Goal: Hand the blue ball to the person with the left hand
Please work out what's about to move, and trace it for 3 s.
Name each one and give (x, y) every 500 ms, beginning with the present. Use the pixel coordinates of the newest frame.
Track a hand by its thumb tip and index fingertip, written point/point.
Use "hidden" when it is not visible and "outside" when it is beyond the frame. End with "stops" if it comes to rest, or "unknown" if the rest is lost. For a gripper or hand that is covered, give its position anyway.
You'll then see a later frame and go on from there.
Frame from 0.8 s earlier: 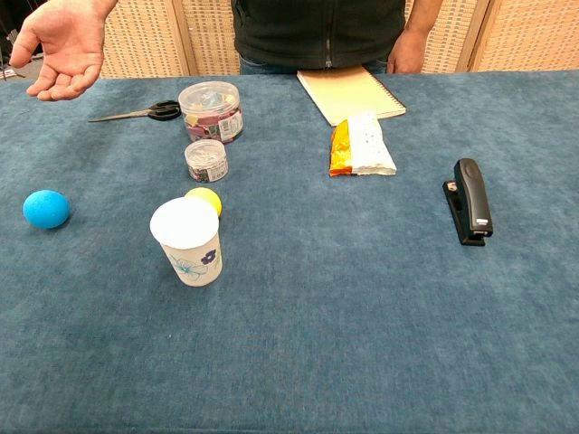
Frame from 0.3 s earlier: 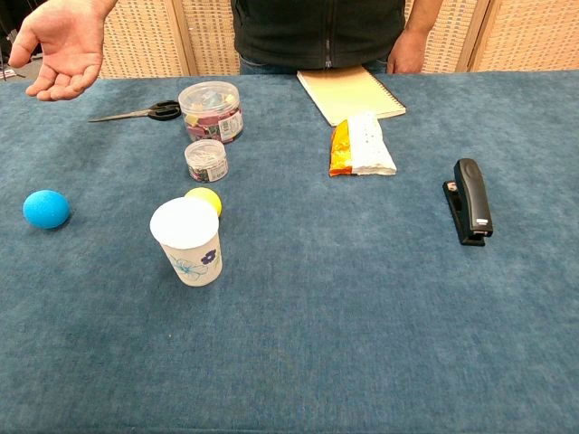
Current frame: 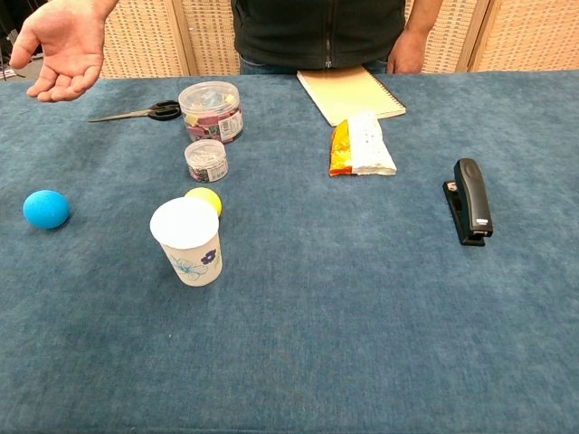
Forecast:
blue ball: (46, 209) (46, 209) (41, 209) (25, 142) (13, 20) (32, 54) (42, 69)
black and white robot hand: outside outside (43, 237)/(67, 189) (40, 163)/(43, 127) (32, 38)/(26, 4) (48, 56)/(49, 33) (10, 53)/(0, 20)
human hand on the left: (14, 66)/(29, 94) (14, 68)/(28, 96) (15, 71)/(29, 99) (16, 74)/(30, 103) (14, 75)/(28, 103) (5, 70)/(17, 95) (10, 71)/(19, 89)

